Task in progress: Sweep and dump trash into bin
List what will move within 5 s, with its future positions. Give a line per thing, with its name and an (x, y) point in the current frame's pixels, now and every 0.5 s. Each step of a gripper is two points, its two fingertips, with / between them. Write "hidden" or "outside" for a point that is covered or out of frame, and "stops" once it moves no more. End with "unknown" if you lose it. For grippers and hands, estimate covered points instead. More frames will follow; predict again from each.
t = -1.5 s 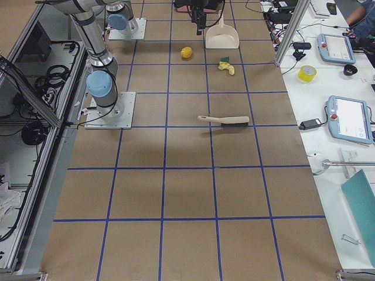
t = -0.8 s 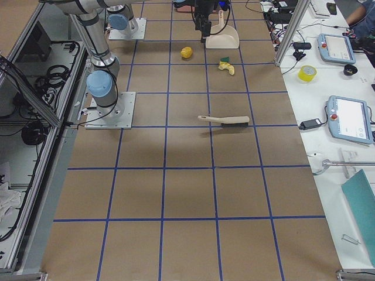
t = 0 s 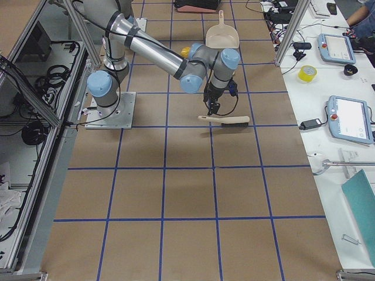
beige hand brush: (227, 121) (227, 120) (227, 119) (228, 117) (229, 108) (229, 86) (226, 69) (219, 59) (217, 44) stops
beige dustpan: (222, 35) (222, 35) (222, 35) (222, 35) (222, 35) (222, 35) (223, 35) (225, 35) (225, 35) (219, 35) (213, 35)
curved yellow pastry piece: hidden hidden hidden (227, 68) (227, 68) (227, 68) (225, 64) (219, 55) (216, 40) (212, 39) (206, 39)
green and yellow sponge: hidden hidden hidden (224, 60) hidden hidden (222, 57) (216, 49) (214, 36) (211, 33) (206, 33)
robot's left gripper: outside outside (223, 3)/(211, 4) (225, 11)/(213, 12) (226, 15)/(215, 17) (225, 18)/(214, 19) (224, 20)/(215, 21) (222, 21)/(218, 22) (222, 21)/(218, 22) (222, 20)/(217, 21) (213, 20)/(208, 20)
robot's right gripper: (205, 102)/(209, 115) (203, 111)/(206, 122) (202, 114)/(204, 124) (203, 117)/(204, 122) (205, 103)/(206, 106) (207, 81)/(208, 84) (205, 68)/(205, 70) (198, 57)/(199, 60) (196, 40)/(196, 43) (198, 33)/(197, 36) (197, 37)/(197, 39)

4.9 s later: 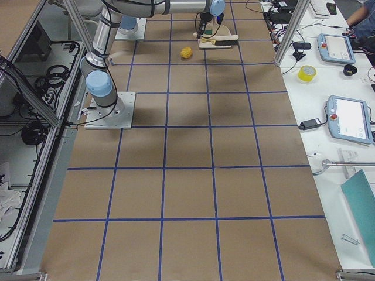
beige hand brush: (220, 40) (206, 49) (191, 58) (180, 59) (178, 54) (180, 48) (186, 42) (190, 40) (198, 48) (211, 66) (224, 85)
beige dustpan: (214, 35) (205, 35) (196, 35) (192, 35) (192, 35) (192, 35) (192, 35) (193, 33) (194, 31) hidden hidden
round yellow lump: (186, 53) (186, 53) (186, 53) (187, 52) (188, 50) (192, 46) (199, 39) (202, 34) (202, 33) hidden hidden
curved yellow pastry piece: (208, 39) (199, 39) (190, 40) (187, 40) (187, 39) (188, 38) (189, 37) (190, 35) (190, 34) hidden hidden
green and yellow sponge: (208, 33) (199, 33) (190, 33) (187, 32) (187, 32) (187, 32) (186, 32) (187, 30) (187, 29) hidden hidden
robot's left gripper: (215, 20)/(211, 20) (203, 20)/(199, 19) (197, 19)/(192, 19) (196, 19)/(191, 19) (195, 19)/(191, 19) (195, 19)/(191, 19) (195, 19)/(191, 19) (196, 18)/(191, 17) (197, 14)/(192, 14) outside outside
robot's right gripper: (198, 36)/(198, 38) (185, 42)/(184, 45) (169, 51)/(168, 53) (156, 50)/(155, 52) (152, 46)/(151, 48) (162, 41)/(161, 43) (168, 35)/(167, 37) (169, 37)/(168, 39) (176, 39)/(176, 41) (187, 52)/(187, 55) (199, 79)/(199, 83)

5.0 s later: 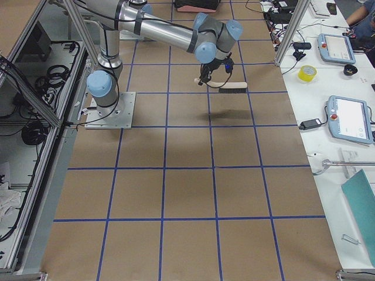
beige hand brush: (225, 86) (225, 96) (225, 107) (226, 117) stops
beige dustpan: hidden hidden hidden hidden hidden hidden hidden (226, 6) (226, 16) (226, 29) (225, 32)
robot's left gripper: outside outside outside outside outside outside outside outside (227, 4)/(222, 4) (227, 16)/(222, 16) (225, 20)/(220, 20)
robot's right gripper: (199, 82)/(199, 85) (203, 106)/(203, 110) (203, 114)/(204, 117) (201, 114)/(201, 118) (201, 112)/(202, 120) (205, 101)/(207, 113) (201, 66)/(203, 77) (192, 41)/(194, 52) (189, 31)/(190, 42) stops

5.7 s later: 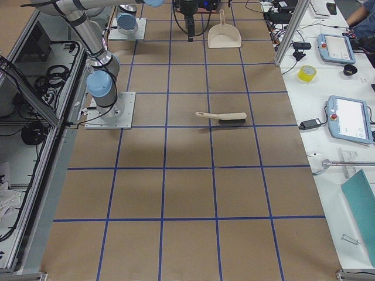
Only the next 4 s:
robot's left gripper: (228, 10)/(216, 11) (224, 1)/(212, 4) outside outside outside outside stops
robot's right gripper: (188, 29)/(191, 41) (190, 30)/(192, 42) (197, 31)/(200, 43) (199, 35)/(203, 47) stops

